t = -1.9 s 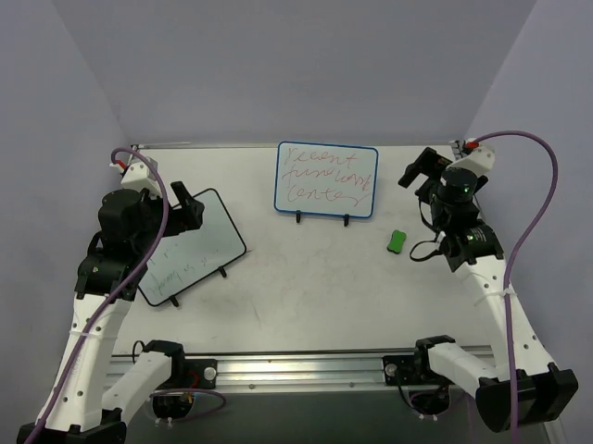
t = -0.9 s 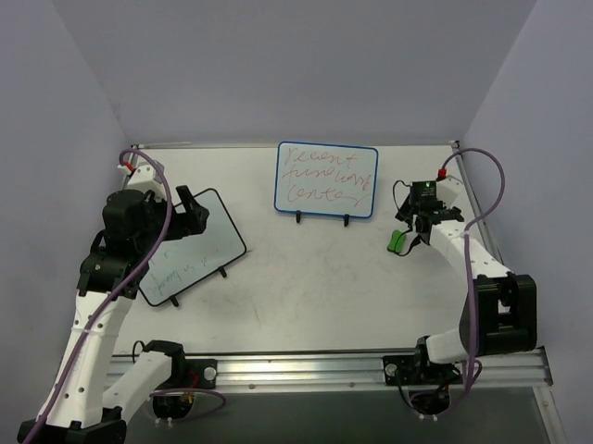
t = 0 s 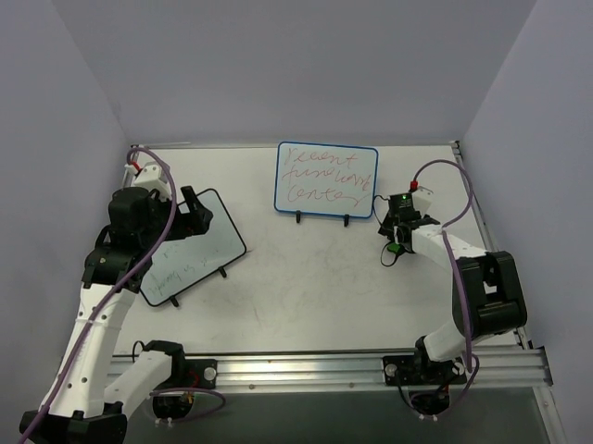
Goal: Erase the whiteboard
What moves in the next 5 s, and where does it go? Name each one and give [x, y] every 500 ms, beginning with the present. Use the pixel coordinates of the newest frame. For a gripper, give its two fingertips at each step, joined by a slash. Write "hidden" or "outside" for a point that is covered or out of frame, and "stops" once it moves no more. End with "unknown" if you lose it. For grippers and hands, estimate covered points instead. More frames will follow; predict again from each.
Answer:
left gripper: [211, 217]/[186, 188] [212, 217]/[187, 187] [213, 217]/[187, 187] [213, 217]/[188, 187] [214, 217]/[189, 187] [214, 217]/[189, 187] [216, 216]/[191, 186] [225, 210]/[200, 178] [261, 160]/[237, 131] [281, 137]/[256, 111] [288, 138]/[262, 114]
right gripper: [380, 233]/[410, 243] [381, 235]/[411, 245] [382, 236]/[411, 245] [382, 237]/[411, 246] [382, 237]/[411, 246] [382, 239]/[410, 247] [386, 239]/[407, 245] [388, 236]/[403, 240] [377, 214]/[392, 218] [366, 200]/[381, 205] [359, 197]/[374, 201]

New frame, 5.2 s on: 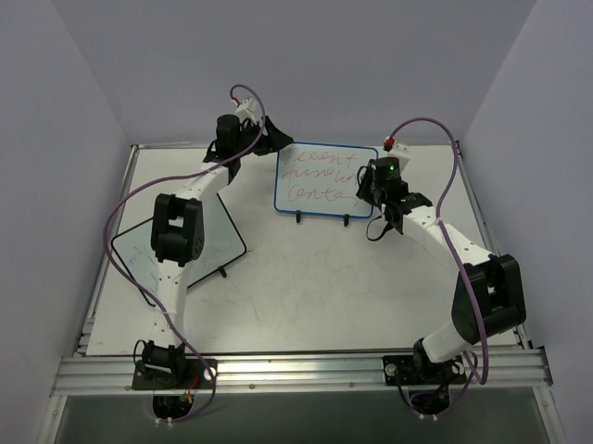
left gripper: [293, 141]/[267, 117] [292, 151]/[269, 130] [291, 154]/[276, 141] [287, 156]/[280, 151] [283, 164]/[280, 162] stops
right gripper: [358, 196]/[372, 201] [356, 196]/[371, 201] [355, 200]/[370, 204] [354, 204]/[369, 209] [351, 206]/[366, 210] [347, 203]/[362, 206] [347, 197]/[362, 201] [337, 197]/[352, 200] [320, 198]/[335, 200] [320, 197]/[334, 199] [330, 195]/[344, 199]

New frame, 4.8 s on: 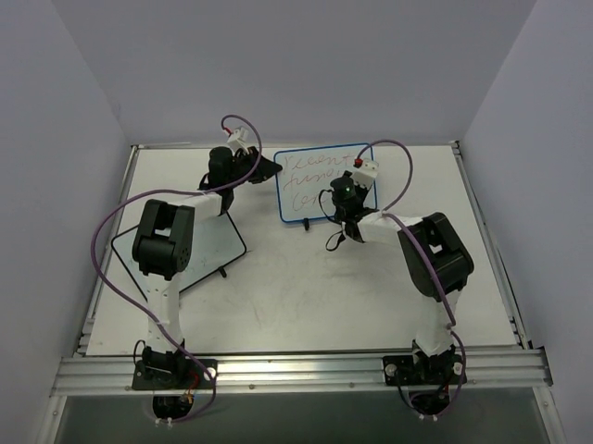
right gripper: [335, 193]/[348, 198] [320, 197]/[335, 200] [306, 199]/[321, 201] [319, 195]/[333, 199] [323, 193]/[337, 198] [282, 201]/[297, 202] [292, 188]/[307, 192] [293, 185]/[308, 188] [283, 200]/[298, 202] [305, 191]/[319, 195] [292, 200]/[306, 203]

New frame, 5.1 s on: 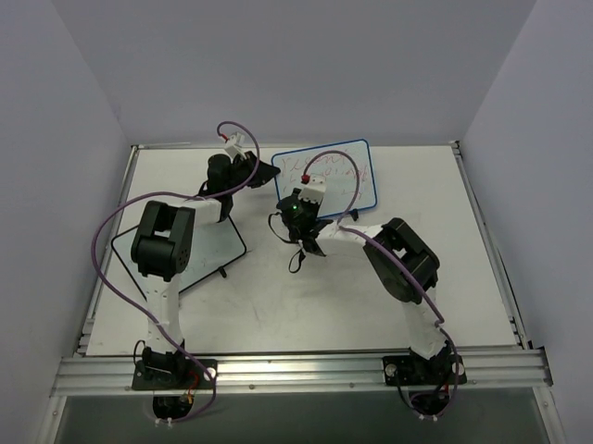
green eraser: hidden hidden hidden hidden hidden hidden hidden hidden hidden [359, 185] [358, 170]
right gripper: [284, 204]/[299, 207] [288, 203]/[302, 205] [330, 180]/[343, 186] [349, 180]/[361, 188] [332, 181]/[345, 188] [325, 183]/[338, 189] [354, 180]/[366, 187] [354, 177]/[367, 184] [339, 176]/[352, 181] [352, 184]/[365, 187] [352, 169]/[364, 172]

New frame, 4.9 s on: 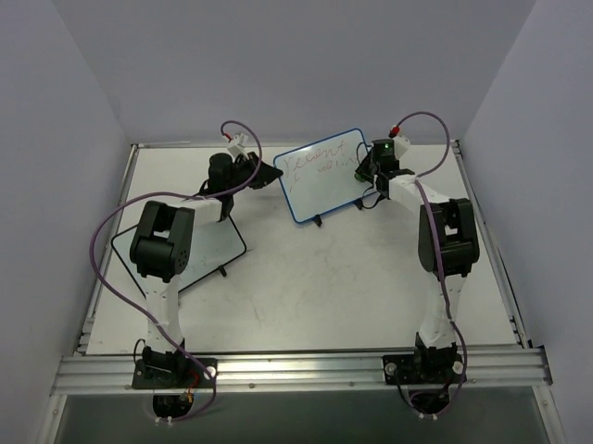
green eraser: [361, 172] [334, 155] [331, 161] [352, 175] [339, 158] [330, 153] [346, 169] [350, 169] [334, 149] [337, 149] [348, 155]
right gripper: [356, 171]/[368, 174] [331, 155]/[342, 157] [327, 161]/[338, 162] [349, 175]/[359, 175] [336, 157]/[346, 160] [327, 152]/[338, 154] [343, 168]/[354, 171] [347, 167]/[357, 171] [330, 147]/[341, 151] [334, 147]/[345, 151] [345, 153]/[355, 157]

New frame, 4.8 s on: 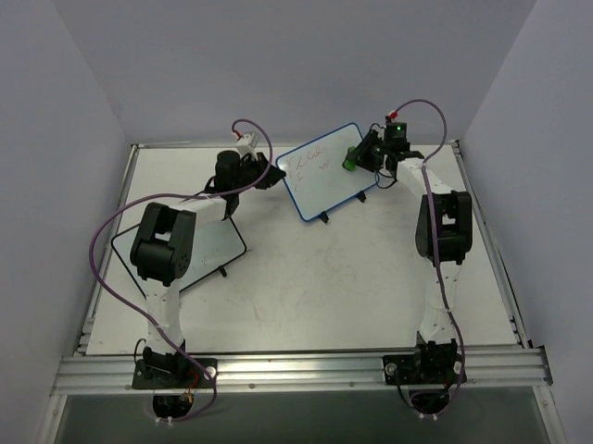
green eraser: [350, 159] [344, 148] [342, 145] [354, 154] [360, 155] [338, 138] [360, 158] [368, 173] [366, 157] [363, 159] [370, 171]
right gripper: [347, 157]/[358, 161] [341, 147]/[351, 150] [338, 143]/[348, 147] [351, 152]/[361, 156] [357, 153]/[366, 157] [335, 136]/[344, 140] [357, 156]/[367, 160] [365, 171]/[375, 175] [363, 155]/[373, 159] [360, 157]/[369, 162] [367, 168]/[376, 173]

